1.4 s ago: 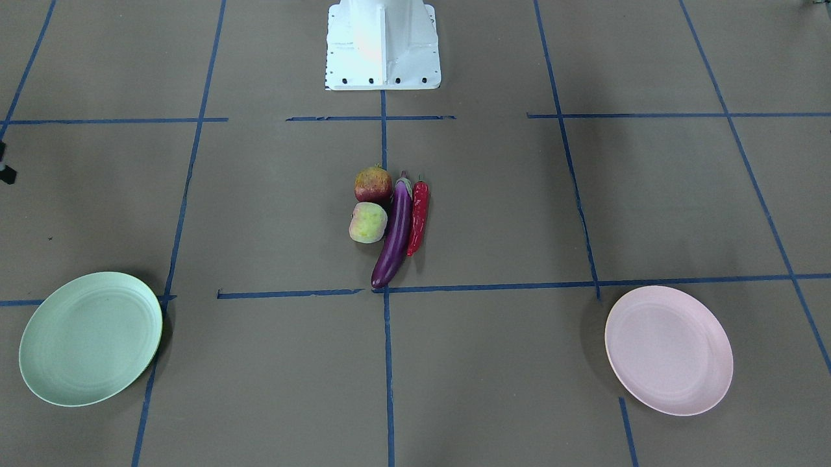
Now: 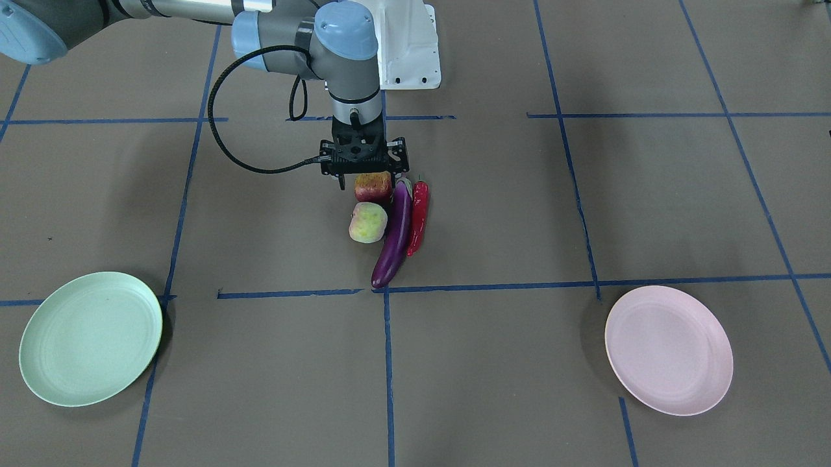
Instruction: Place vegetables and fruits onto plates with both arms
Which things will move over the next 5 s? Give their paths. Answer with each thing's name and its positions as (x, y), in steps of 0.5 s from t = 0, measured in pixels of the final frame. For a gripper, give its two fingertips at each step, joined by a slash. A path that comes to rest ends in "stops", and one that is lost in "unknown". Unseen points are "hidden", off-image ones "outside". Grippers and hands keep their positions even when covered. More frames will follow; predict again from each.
red pomegranate: (373, 184) (373, 184) (376, 185) (339, 211) (283, 249) (165, 294) (70, 328) (62, 320) stops
pale green peach: (369, 222) (369, 222) (369, 222) (368, 228) (366, 237) stops
robot's left gripper: outside/(830, 136) outside/(830, 136) outside/(830, 136) outside/(830, 137) outside/(829, 137) outside/(829, 136) outside/(829, 136) outside/(829, 136) outside/(826, 139) outside/(813, 165) (718, 193)/(669, 180)
robot's right gripper: (391, 187)/(345, 189) (393, 188)/(349, 189) (396, 188)/(356, 190) (392, 193)/(354, 195) (309, 242)/(265, 249) (163, 301)/(112, 314) (90, 322)/(42, 337) (82, 317)/(29, 333) (46, 320)/outside outside outside

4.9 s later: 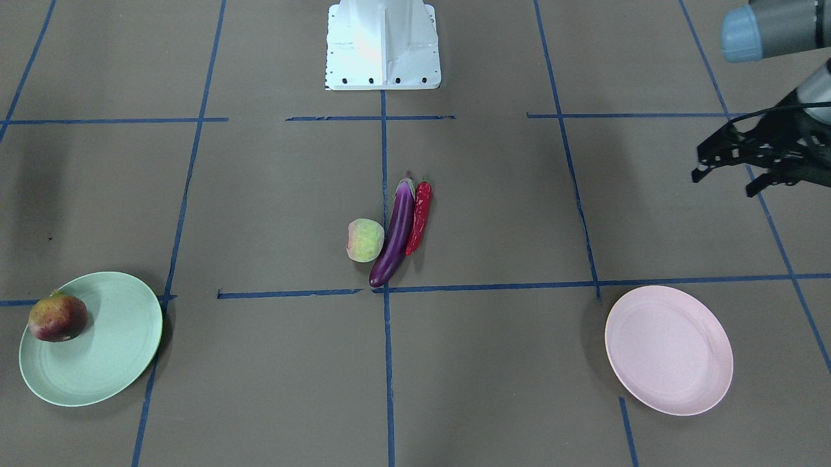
purple eggplant: (395, 233) (395, 233) (395, 233) (395, 235) (395, 237) (396, 238) (473, 267) (569, 302) (666, 338) (677, 340) (679, 339)
robot's left gripper: (747, 192)/(697, 179) (572, 188)/(526, 177) (454, 188)/(408, 187) (424, 196)/(385, 198) (419, 204)/(389, 206) (410, 208)/(396, 209) (439, 210)/(424, 212) (579, 258)/(565, 260) (680, 302)/(667, 303) (699, 303)/(669, 305) (730, 301)/(678, 302)
robot's right gripper: outside outside outside outside outside outside outside outside outside outside (28, 251)/outside

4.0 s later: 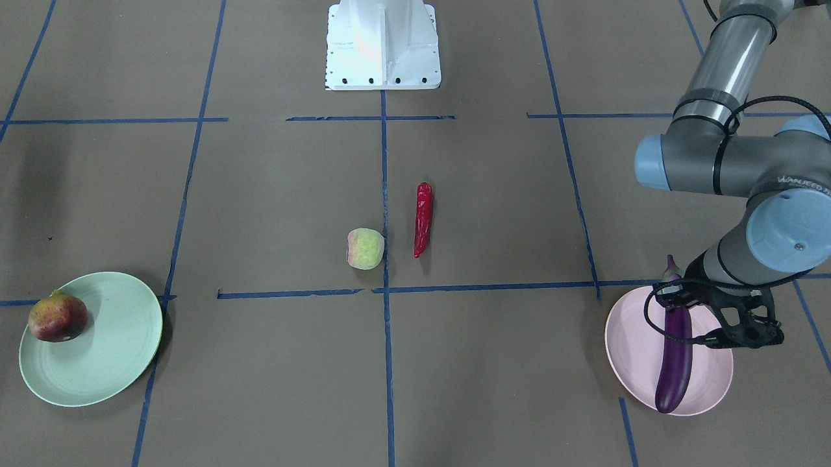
pale green peach: (366, 248) (366, 248) (366, 248) (366, 248) (366, 248) (366, 248) (366, 248) (317, 265) (241, 291) (166, 318) (142, 319)
robot's left gripper: (682, 303)/(669, 304) (702, 302)/(667, 305) (734, 301)/(682, 300) (771, 262)/(718, 257) (772, 248)/(719, 243) (769, 247)/(716, 243) (767, 247)/(715, 243) (765, 247)/(713, 244) (756, 246)/(704, 244) (722, 246)/(672, 243) (705, 244)/(655, 241)
robot's right gripper: outside outside (41, 251)/outside (218, 250)/(166, 258) (350, 232)/(299, 234) (388, 242)/(339, 241) (390, 244)/(343, 242) (387, 249)/(353, 248) (354, 275)/(315, 276) (208, 308)/(164, 316) (136, 307)/(93, 316)

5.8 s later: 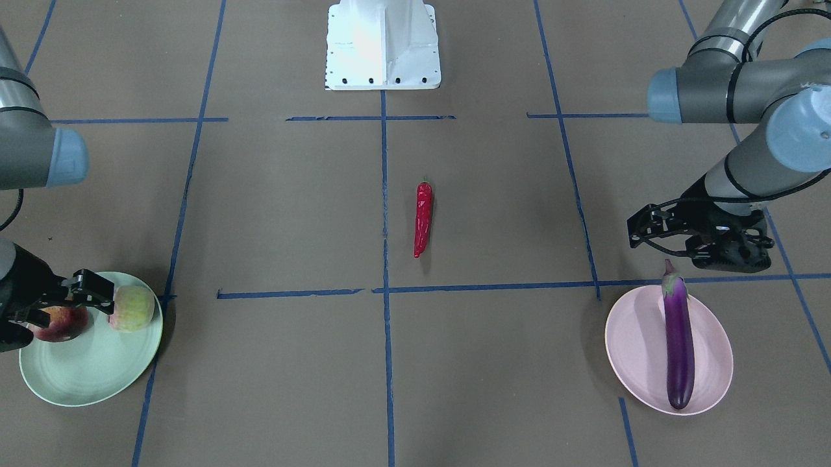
red chili pepper: (422, 218) (422, 218) (422, 218) (422, 218) (422, 218) (478, 246) (562, 289) (646, 332) (653, 344) (639, 348) (639, 348)
robot's left gripper: (685, 247)/(634, 243) (589, 238)/(540, 237) (509, 218)/(463, 219) (454, 193)/(412, 195) (443, 191)/(406, 192) (434, 199)/(420, 200) (517, 241)/(503, 244) (641, 291)/(626, 295) (675, 295)/(637, 301) (733, 249)/(678, 246) outside/(819, 161)
robot's right gripper: (112, 308)/(53, 321) (13, 268)/outside outside outside stops

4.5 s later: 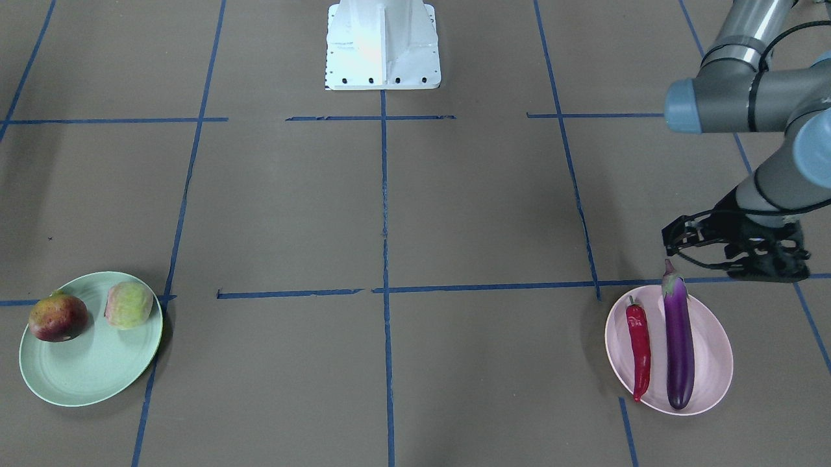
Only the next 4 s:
robot's left gripper: (727, 252)/(673, 249) outside/(814, 164) outside outside stops

